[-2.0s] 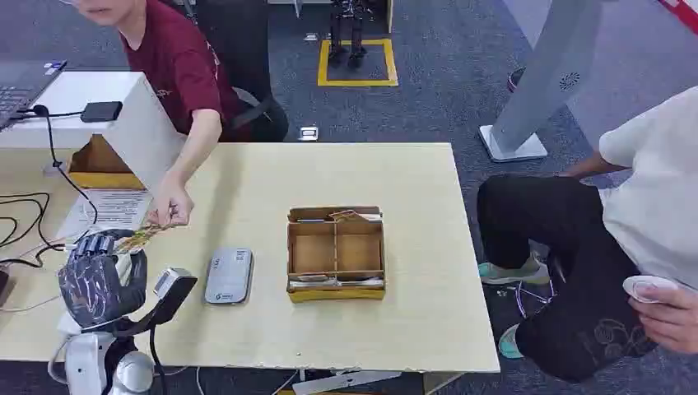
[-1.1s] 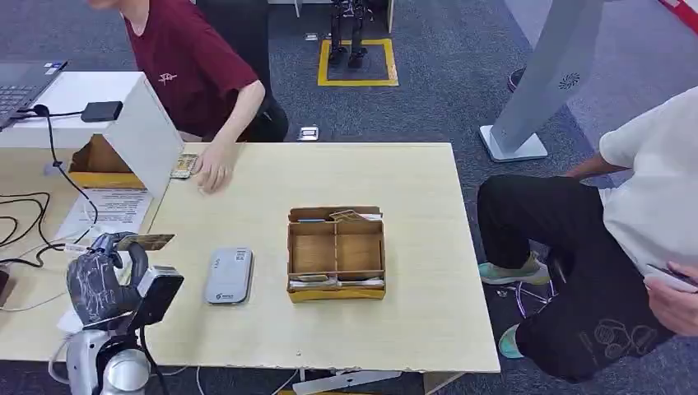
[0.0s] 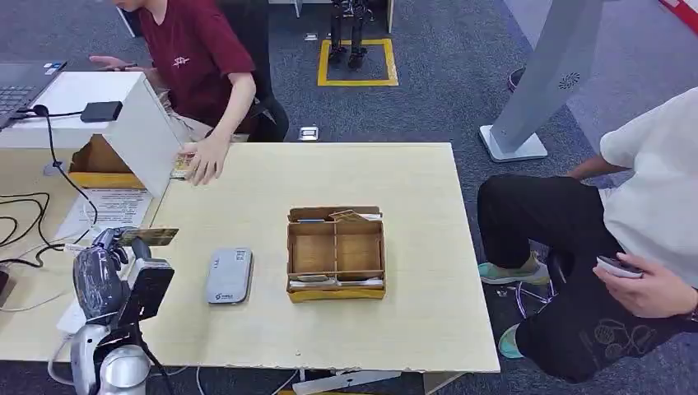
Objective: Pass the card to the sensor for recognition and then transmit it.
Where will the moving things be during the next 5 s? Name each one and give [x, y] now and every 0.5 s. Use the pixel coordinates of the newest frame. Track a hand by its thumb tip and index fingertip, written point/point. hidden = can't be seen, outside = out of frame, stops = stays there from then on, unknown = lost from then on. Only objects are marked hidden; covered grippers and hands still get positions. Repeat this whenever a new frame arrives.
yellow and dark picture card: [149, 237] [203, 262] [203, 263] [203, 263] [206, 262] [210, 264] [211, 264] [215, 265] [220, 267] [220, 271] [220, 275]
white and grey remote: [619, 267] [619, 267] [596, 265] [584, 266] [583, 265] [576, 259] [566, 257] [558, 256] [550, 255] [547, 261] [543, 267]
robot hand: [136, 240]/[130, 230] [185, 261]/[177, 254] [185, 262]/[177, 255] [185, 262]/[177, 255] [190, 261]/[181, 254] [193, 263]/[185, 256] [195, 263]/[186, 256] [199, 263]/[190, 256] [204, 263]/[196, 257] [205, 266]/[197, 260] [206, 269]/[199, 263]
right-side hand of person in maroon: [181, 152]/[185, 178] [183, 147]/[176, 170] [182, 152]/[179, 173] [183, 153]/[182, 172] [186, 154]/[186, 167] [186, 154]/[189, 167] [188, 155]/[189, 167] [189, 156]/[188, 170] [180, 157]/[184, 174] [175, 160]/[181, 176] [171, 162]/[178, 178]
left-side hand of person in maroon: [91, 58]/[99, 69] [106, 57]/[106, 68] [100, 59]/[104, 69] [98, 62]/[104, 71] [102, 62]/[108, 71] [107, 64]/[113, 72] [110, 66]/[116, 74] [126, 72]/[130, 80] [146, 80]/[148, 89] outside outside
hand of person in white: [617, 255]/[594, 270] [617, 255]/[593, 271] [593, 253]/[572, 267] [582, 254]/[561, 269] [580, 253]/[561, 269] [573, 248]/[554, 261] [564, 246]/[544, 261] [557, 247]/[538, 261] [551, 249]/[534, 263] [545, 255]/[530, 270] [540, 261]/[526, 277]

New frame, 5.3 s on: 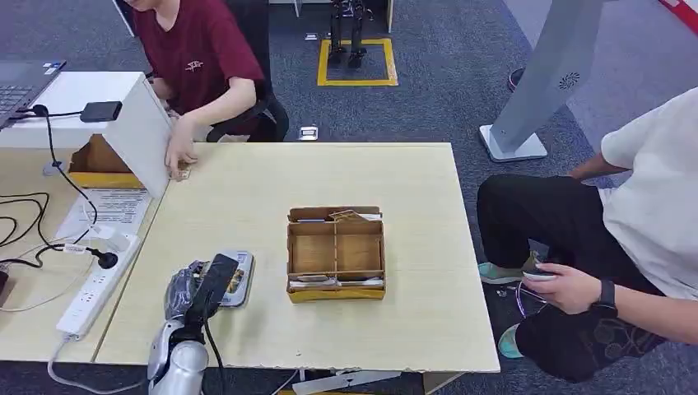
yellow and dark picture card: [220, 277] [222, 276] [219, 263] [205, 236] [190, 218] [175, 199] [173, 186] [178, 175] [184, 165] stops
white and grey remote: [541, 271] [551, 260] [567, 236] [565, 227] [561, 229] [557, 231] [581, 225] [625, 214] [669, 204] [639, 211] [614, 212]
robot hand: [206, 271]/[200, 264] [207, 271]/[201, 265] [207, 261]/[198, 255] [195, 240]/[183, 233] [180, 224]/[170, 217] [165, 207]/[156, 200] [181, 214]/[165, 193] [218, 236]/[190, 193] [255, 259]/[214, 193] [283, 280]/[269, 219] [300, 300]/[308, 244]
right-side hand of person in maroon: [168, 164]/[177, 179] [174, 163]/[178, 179] [193, 159]/[189, 176] [211, 159]/[201, 173] [201, 167]/[194, 181] [191, 175]/[186, 188] [185, 174]/[182, 187] [182, 167]/[179, 180] [178, 161]/[177, 174] [176, 161]/[173, 177] [174, 163]/[171, 179]
hand of person in white: [537, 265]/[523, 282] [549, 253]/[532, 266] [568, 225]/[543, 236] [566, 214]/[541, 226] [560, 217]/[537, 228] [554, 219]/[533, 229] [576, 214]/[559, 226] [617, 204]/[607, 220] [657, 193]/[654, 213] [625, 202]/[627, 220] [599, 205]/[603, 223]

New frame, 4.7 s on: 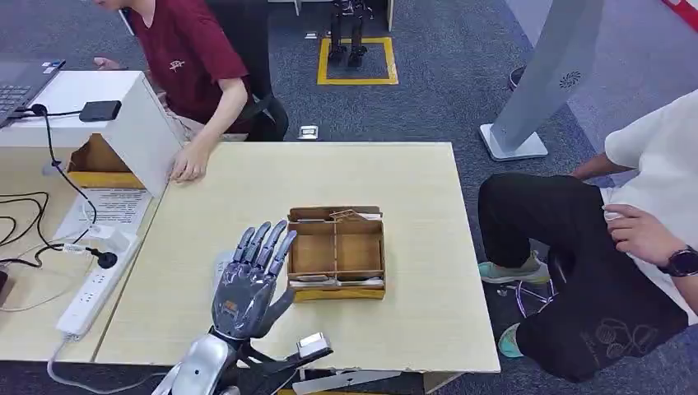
white and grey remote: [619, 216] [610, 210] [603, 210] [593, 212] [591, 207] [595, 201] [592, 201] [585, 204] stops
robot hand: [292, 288]/[293, 232] [305, 308]/[318, 252] [313, 308]/[324, 250] [312, 302]/[316, 240] [308, 299]/[308, 238] [308, 295]/[305, 234] [320, 296]/[316, 234] [321, 296]/[317, 232] [323, 298]/[318, 235] [321, 297]/[318, 237] [320, 289]/[318, 246]
hand of person in white: [605, 207]/[609, 225] [595, 203]/[599, 221] [586, 205]/[592, 223] [576, 208]/[582, 225] [574, 204]/[579, 220] [578, 196]/[582, 213] [574, 196]/[579, 213] [566, 200]/[571, 216] [564, 199]/[569, 215] [563, 205]/[568, 218] [565, 206]/[570, 219]

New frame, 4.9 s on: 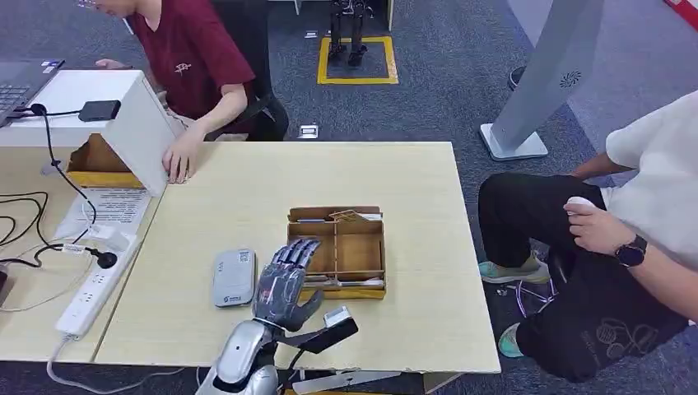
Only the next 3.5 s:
brown picture card: [313, 279] [312, 279] [308, 265] [301, 243] [295, 221] [251, 193] [227, 198] [227, 199]
white and grey remote: [581, 207] [584, 207] [588, 203] [593, 198] [599, 193] [590, 209] stops
robot hand: [321, 291]/[318, 242] [315, 281]/[316, 260] [307, 263]/[310, 254] [298, 240]/[301, 231] [289, 217]/[293, 208] [250, 189]/[253, 179] [224, 192]/[226, 182] [224, 193]/[225, 182]
right-side hand of person in maroon: [165, 163]/[171, 181] [165, 162]/[170, 181] [166, 161]/[170, 180] [168, 161]/[170, 177] [170, 161]/[170, 175] [204, 139]/[218, 151] [228, 185]/[246, 202] [240, 190]/[245, 202]
left-side hand of person in maroon: [97, 62]/[104, 70] [101, 61]/[106, 70] [113, 63]/[116, 73] [130, 69]/[132, 79] [147, 74]/[147, 85] outside outside outside
hand of person in white: [565, 206]/[569, 219] [567, 205]/[571, 219] [571, 202]/[575, 217] [577, 198]/[580, 214] [583, 193]/[586, 210] [575, 210]/[577, 225] stops

